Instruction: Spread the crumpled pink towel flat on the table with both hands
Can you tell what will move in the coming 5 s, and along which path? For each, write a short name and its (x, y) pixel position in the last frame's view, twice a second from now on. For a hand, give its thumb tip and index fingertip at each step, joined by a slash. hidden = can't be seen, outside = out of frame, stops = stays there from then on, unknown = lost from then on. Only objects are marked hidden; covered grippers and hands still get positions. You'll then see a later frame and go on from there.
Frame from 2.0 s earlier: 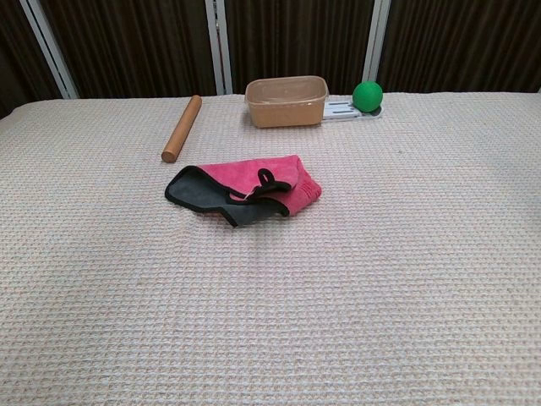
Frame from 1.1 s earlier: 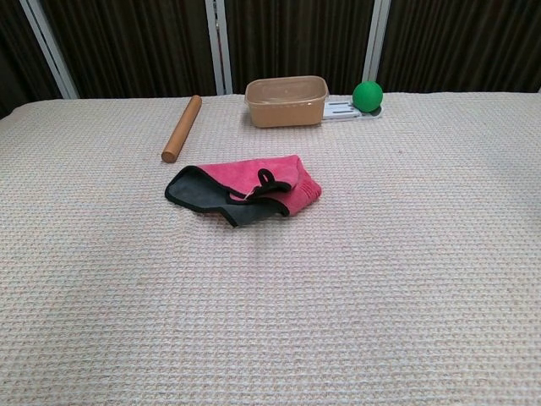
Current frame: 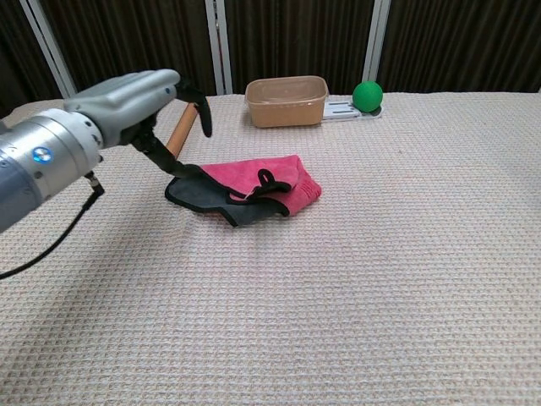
pink and grey towel: (245, 188) (245, 188) (245, 188) (245, 188) (250, 177) (263, 146) (335, 116) (390, 117) (396, 117) (394, 117) (391, 116)
left robot hand: (200, 170)/(209, 135) (249, 181)/(255, 155) (266, 183)/(269, 170) (257, 179)/(258, 174) (268, 135)/(271, 132) (315, 15)/(319, 10) outside outside outside outside outside
right robot hand: outside outside outside outside outside outside outside (492, 175)/(484, 106) (467, 188)/(465, 138) (439, 201)/(437, 171) (423, 192)/(430, 165)

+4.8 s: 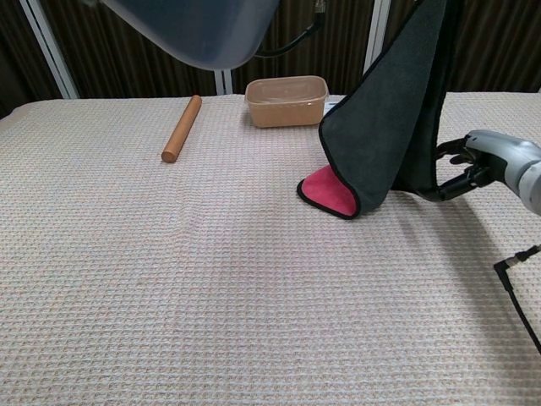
pink and grey towel: (392, 117) (388, 115) (382, 112) (356, 100) (320, 88) (310, 86) (316, 76) (324, 85) (333, 151) (334, 187) (332, 197)
left robot hand: outside outside outside outside outside outside outside outside (220, 84)/(225, 78) (229, 144)/(232, 139) (228, 183)/(231, 177)
right robot hand: (422, 194)/(428, 162) (426, 187)/(433, 169) (428, 175)/(437, 168) (427, 106)/(437, 100) (407, 39)/(415, 32) (398, 13)/(404, 6) outside outside (430, 119)/(439, 110) (431, 190)/(439, 180) (432, 221)/(439, 210)

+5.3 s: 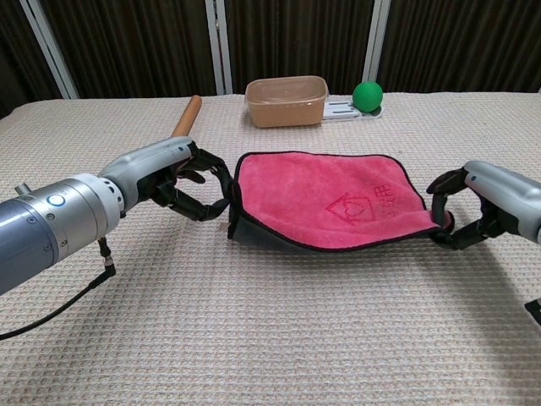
pink and grey towel: (333, 203) (329, 215) (339, 219) (394, 242) (394, 242) (394, 242) (394, 242) (394, 242) (394, 241) (396, 238) (393, 245)
left robot hand: (227, 201)/(231, 196) (223, 253)/(224, 222) (184, 240)/(202, 191) (46, 204)/(67, 142) (0, 222)/(21, 154) (95, 244)/(118, 190) (276, 297)/(292, 254) (325, 326)/(341, 286) (347, 332)/(361, 300) (352, 312)/(362, 299) (315, 318)/(325, 306)
right robot hand: (432, 236)/(439, 224) (436, 257)/(444, 245) (461, 245)/(469, 235) outside outside outside outside outside outside outside outside

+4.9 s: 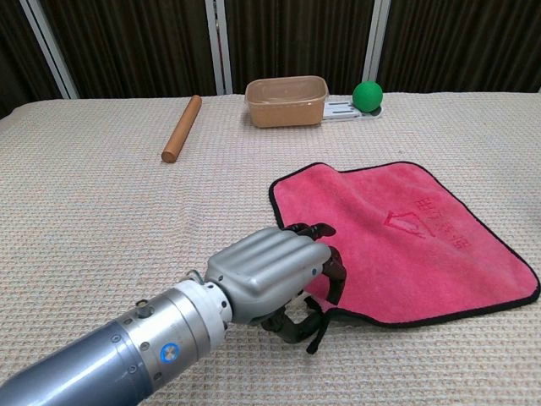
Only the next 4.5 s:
pink and grey towel: (396, 244) (388, 248) (385, 251) (385, 252) (385, 252) (385, 252) (385, 252) (380, 252) (374, 252) (372, 252)
left robot hand: (322, 316)/(332, 304) (302, 323)/(313, 310) (278, 310)/(298, 275) (254, 271)/(283, 223) (261, 220)/(281, 211) (263, 203)/(281, 206) (264, 206)/(283, 207) (244, 212)/(267, 206) (233, 226)/(262, 184) (181, 212)/(211, 137)

